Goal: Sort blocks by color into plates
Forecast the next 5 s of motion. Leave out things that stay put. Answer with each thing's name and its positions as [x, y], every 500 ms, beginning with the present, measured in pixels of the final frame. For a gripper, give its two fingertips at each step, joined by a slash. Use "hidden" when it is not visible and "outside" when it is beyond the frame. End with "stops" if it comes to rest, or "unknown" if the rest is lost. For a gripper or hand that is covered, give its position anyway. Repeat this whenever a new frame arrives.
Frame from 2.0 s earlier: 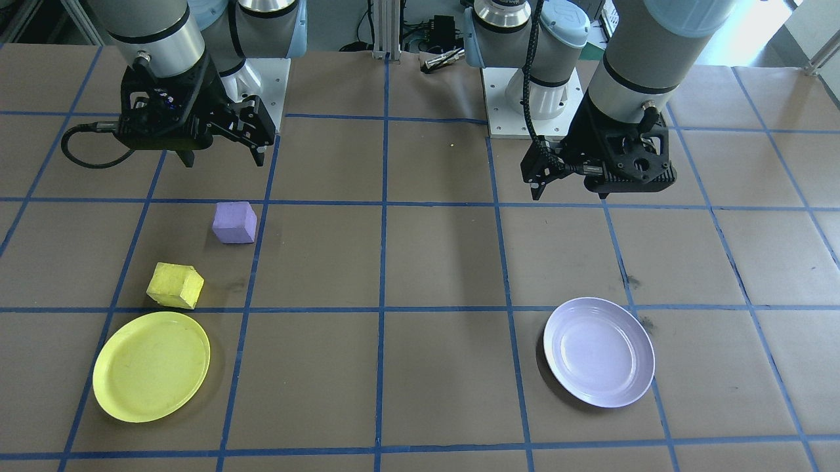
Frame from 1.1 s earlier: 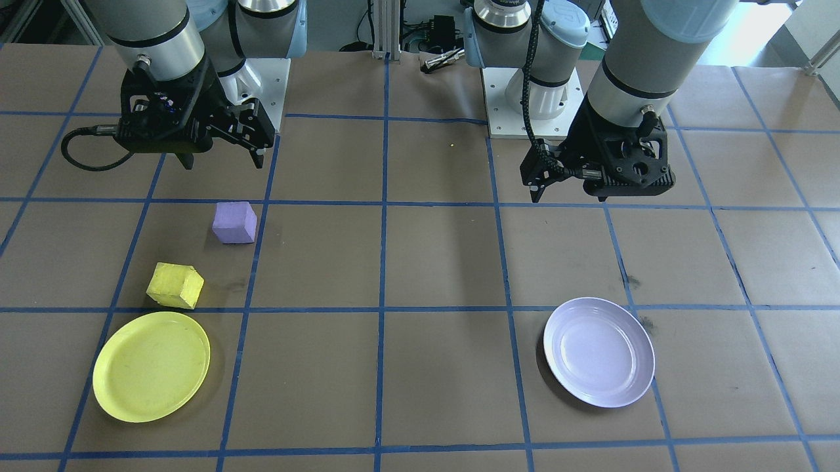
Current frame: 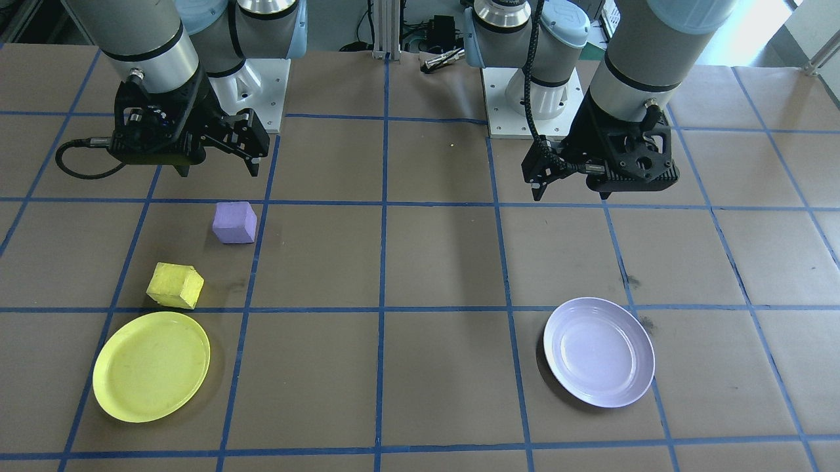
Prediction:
yellow block: [175, 285] [175, 285] [175, 285] [175, 285] [173, 286] [160, 300] [147, 315] [140, 330] [143, 344] [146, 359] [147, 363]
left gripper: [182, 176]/[253, 176] [117, 262]/[197, 245] [96, 304]/[175, 278] [115, 308]/[184, 281] [130, 313]/[190, 284] [113, 327]/[177, 296] [96, 341]/[164, 308] [97, 348]/[166, 312] [124, 345]/[190, 305] [150, 342]/[214, 298] [172, 316]/[232, 276]

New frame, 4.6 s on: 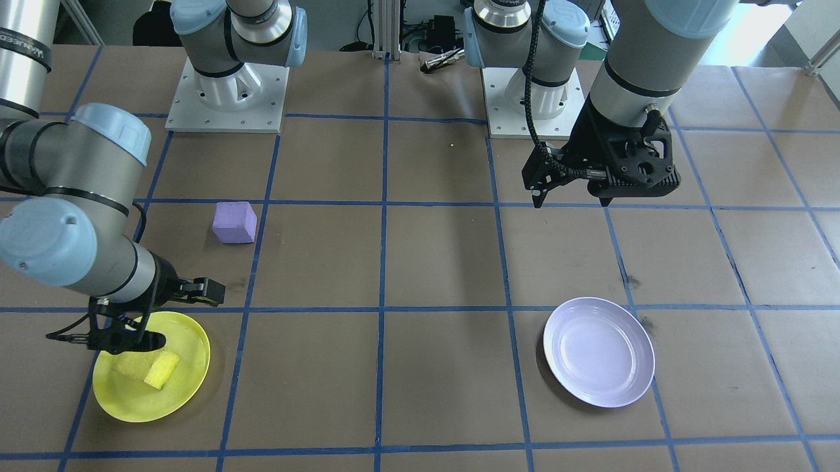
purple block: [235, 222] [235, 222] [235, 222] [251, 224] [304, 231] [356, 237] [399, 247] [438, 257] stops
left gripper: [157, 341]/[220, 296] [177, 306]/[236, 268] [197, 271]/[252, 240] [227, 247]/[279, 222] [281, 250]/[330, 229] [334, 253]/[381, 236] [378, 257]/[424, 245] [417, 262]/[463, 256] [347, 232]/[403, 228] [267, 200]/[334, 197] [203, 173]/[280, 172]
right gripper: [537, 207]/[605, 206] [535, 204]/[604, 203] [534, 201]/[602, 201] [533, 196]/[601, 196] [533, 187]/[601, 187] [533, 178]/[601, 178] [531, 177]/[598, 176] [528, 181]/[592, 179] [501, 197]/[564, 202] [472, 215]/[533, 225] [446, 232]/[505, 247]

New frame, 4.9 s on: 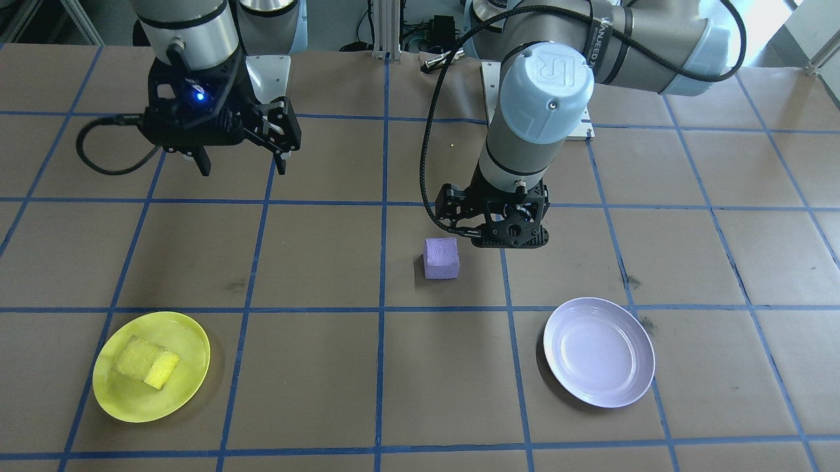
purple block: [441, 258] [441, 258] [441, 258] [441, 258] [441, 258] [474, 272] [528, 294] [575, 317] [581, 341] [587, 364] [591, 376]
left gripper: [205, 174]/[281, 173] [199, 170]/[276, 169] [193, 165]/[270, 165] [183, 161]/[261, 163] [173, 158]/[251, 162] stops
right gripper: [449, 228]/[509, 244] [435, 244]/[489, 258] [421, 259]/[469, 272] [419, 264]/[464, 278] [419, 267]/[462, 282] [451, 279]/[499, 298] [506, 298]/[560, 323] [553, 316]/[613, 346] [567, 323]/[625, 360] [581, 329]/[637, 375] [577, 310]/[637, 348]

